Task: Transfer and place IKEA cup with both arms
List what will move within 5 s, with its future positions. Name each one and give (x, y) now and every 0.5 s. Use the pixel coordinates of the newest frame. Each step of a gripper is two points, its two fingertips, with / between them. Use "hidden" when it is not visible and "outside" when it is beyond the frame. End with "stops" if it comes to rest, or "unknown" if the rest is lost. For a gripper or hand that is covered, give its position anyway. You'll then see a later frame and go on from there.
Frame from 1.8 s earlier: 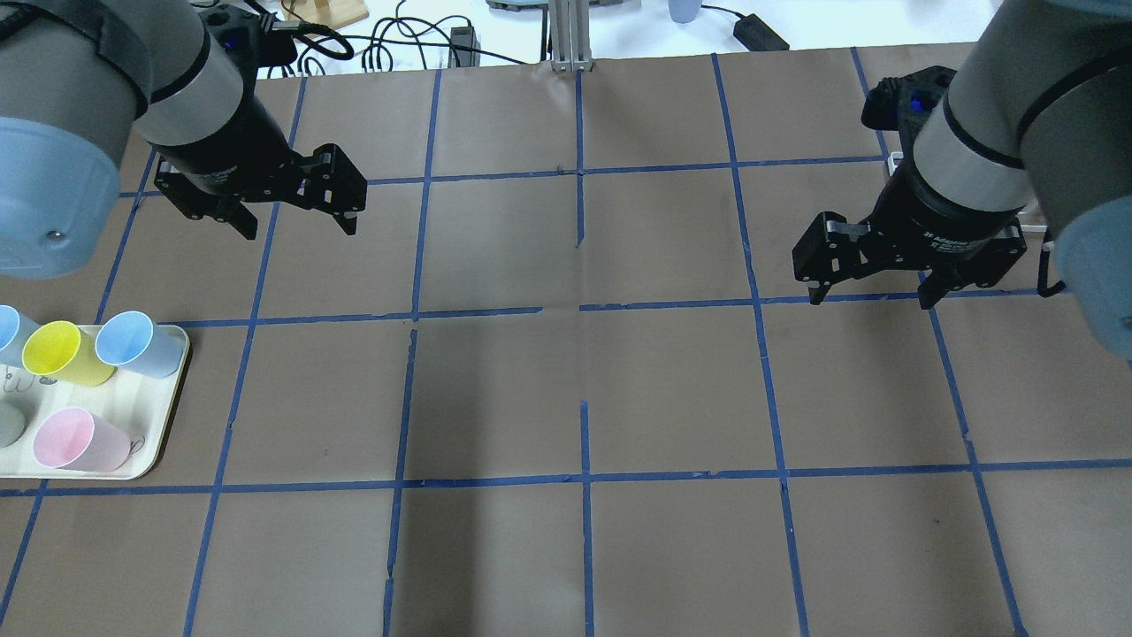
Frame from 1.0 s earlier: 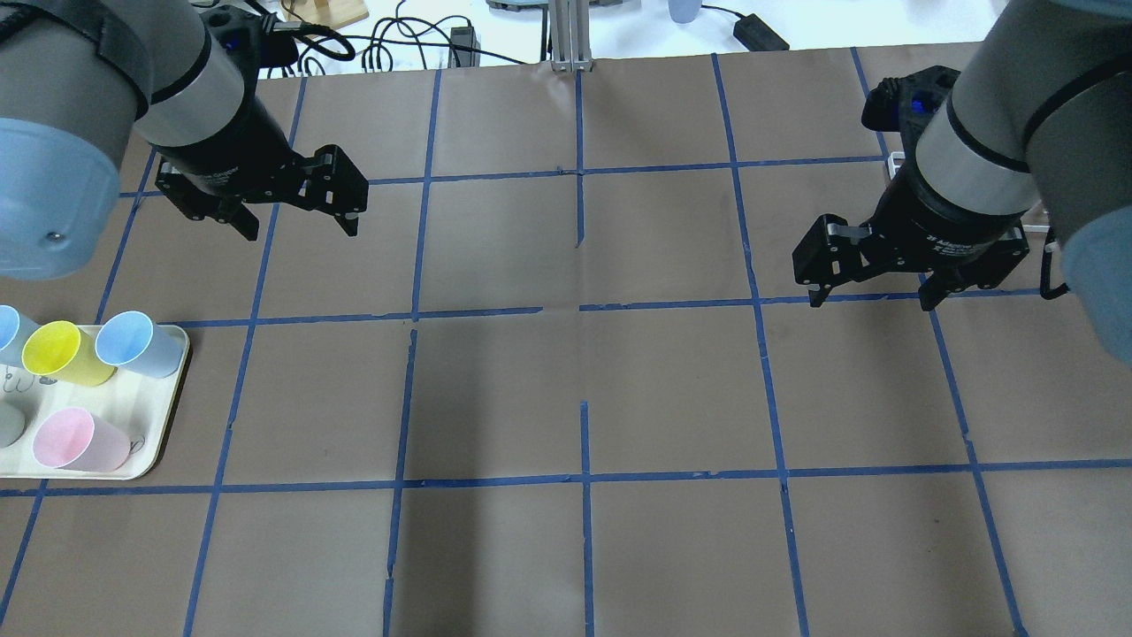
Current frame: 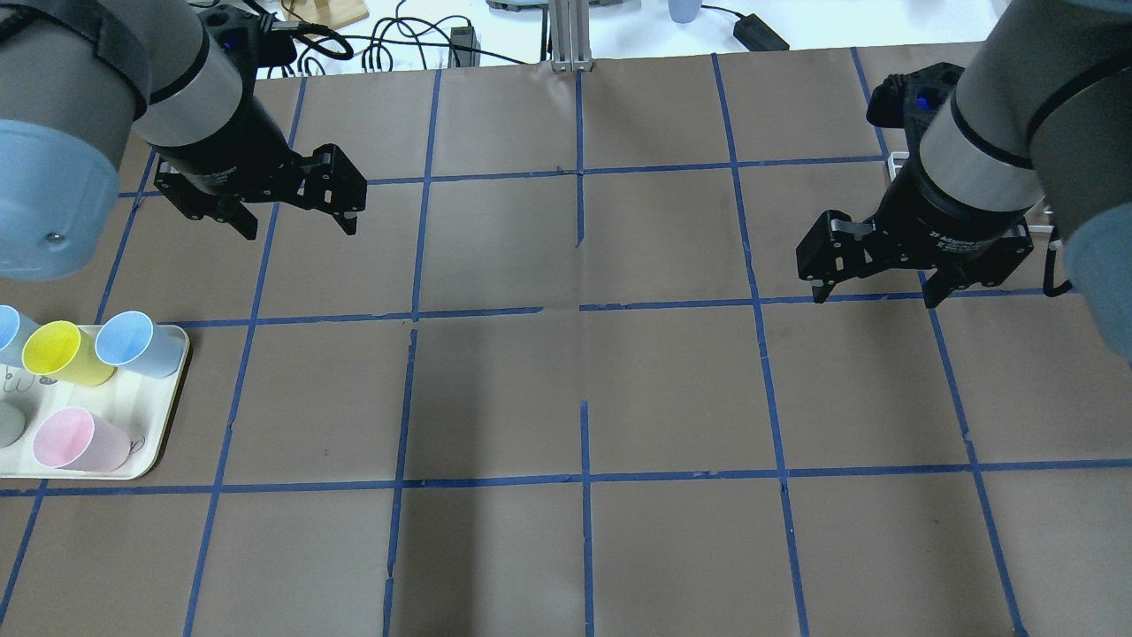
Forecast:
robot's right gripper: (822, 293)/(923, 298) (836, 286)/(936, 292) (904, 256)/(1000, 259) (945, 214)/(1032, 211) (953, 197)/(1032, 183) (976, 196)/(1051, 182) (968, 183)/(1040, 169) (956, 180)/(1024, 168) (952, 183)/(1017, 172) (954, 173)/(1015, 162) (947, 169)/(1007, 159)

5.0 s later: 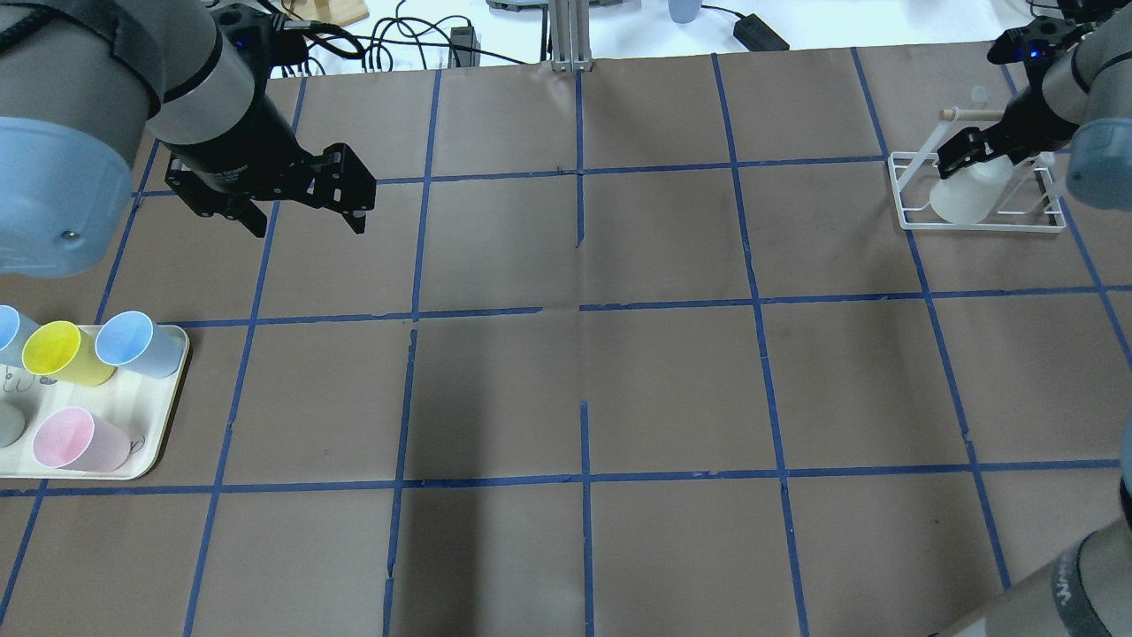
white plastic cup: (969, 189) (968, 189) (965, 188) (967, 187) (982, 181) (1010, 174) (996, 171) (917, 161) (807, 146) (697, 131) (617, 121)
robot's left gripper: (264, 228)/(355, 224) (265, 229)/(356, 225) (265, 226)/(356, 221) (277, 220)/(366, 212) (289, 222)/(376, 212) (282, 214)/(362, 199) (274, 220)/(334, 194) (304, 231)/(336, 178) (373, 214)/(388, 147) (477, 199)/(475, 121) (535, 188)/(525, 101)
robot's right gripper: (947, 169)/(1007, 159) (948, 174)/(1005, 165) (949, 176)/(1002, 168) (952, 178)/(1000, 171) (968, 166)/(1017, 158) (998, 157)/(1053, 149) (1001, 155)/(1060, 147) (862, 151)/(919, 147) (692, 149)/(740, 168) (627, 100)/(659, 151) (622, 82)/(635, 151)

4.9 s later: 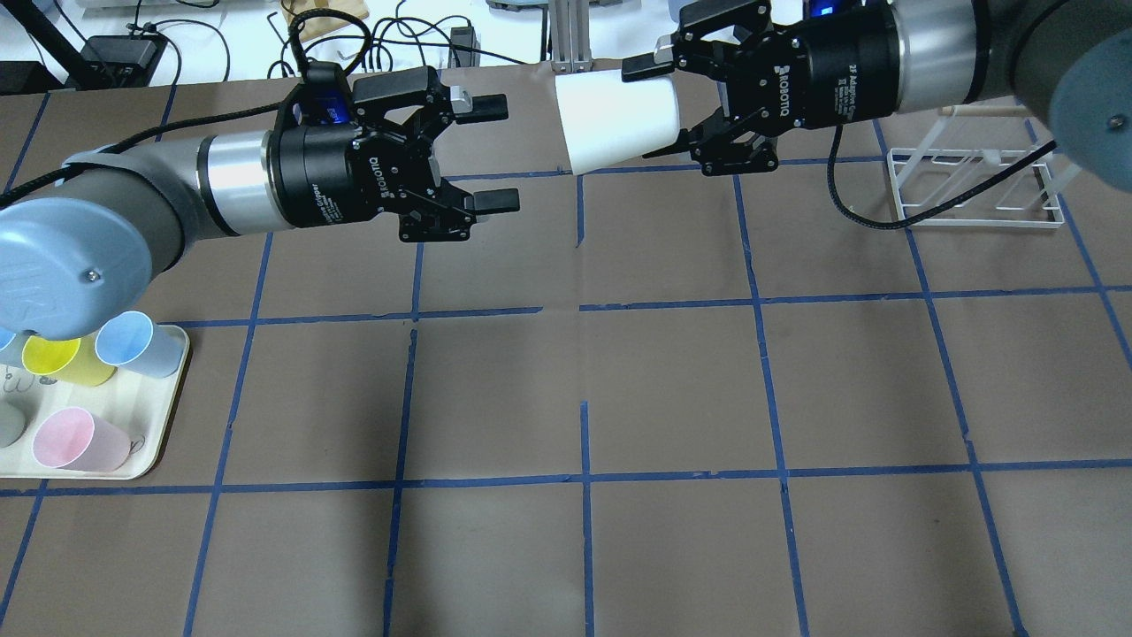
white plastic cup: (617, 120) (616, 122) (614, 123) (615, 125) (620, 130) (625, 130) (623, 125) (575, 127) (381, 183) (179, 228) (39, 291)
robot's left gripper: (522, 193)/(514, 109) (559, 170)/(546, 75) (566, 146)/(554, 53) (589, 152)/(581, 64) (608, 126)/(607, 95) (609, 112)/(609, 108) (606, 108)/(606, 103) (561, 105)/(562, 102) (397, 174)/(400, 173) (188, 235)/(192, 236) outside
robot's right gripper: (622, 78)/(639, 146) (624, 87)/(636, 156) (624, 84)/(636, 154) (621, 84)/(633, 154) (623, 82)/(634, 153) (623, 79)/(635, 151) (632, 58)/(647, 160) (676, 47)/(689, 149) (723, 58)/(753, 153) (779, 134)/(842, 198) (806, 209)/(897, 237)

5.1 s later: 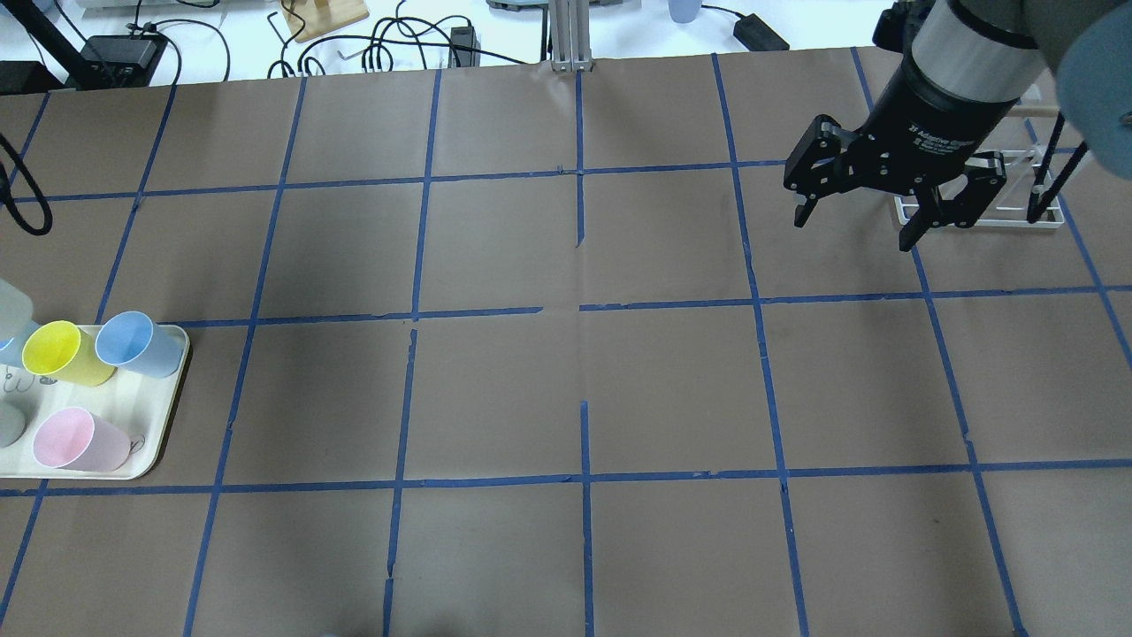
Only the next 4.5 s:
white plastic cup: (4, 310) (4, 349) (5, 388) (9, 409) (16, 414) stops
robot's left gripper: outside outside outside outside outside outside outside (25, 239)/(72, 259) (163, 225)/(246, 231) (274, 234)/(369, 225)
robot's right gripper: (803, 221)/(898, 243) (790, 237)/(887, 254) (800, 236)/(898, 250) (812, 246)/(912, 259) (809, 245)/(908, 258) (808, 233)/(907, 245) (805, 218)/(904, 231) (799, 216)/(897, 230) (790, 225)/(887, 240) (790, 228)/(887, 243)

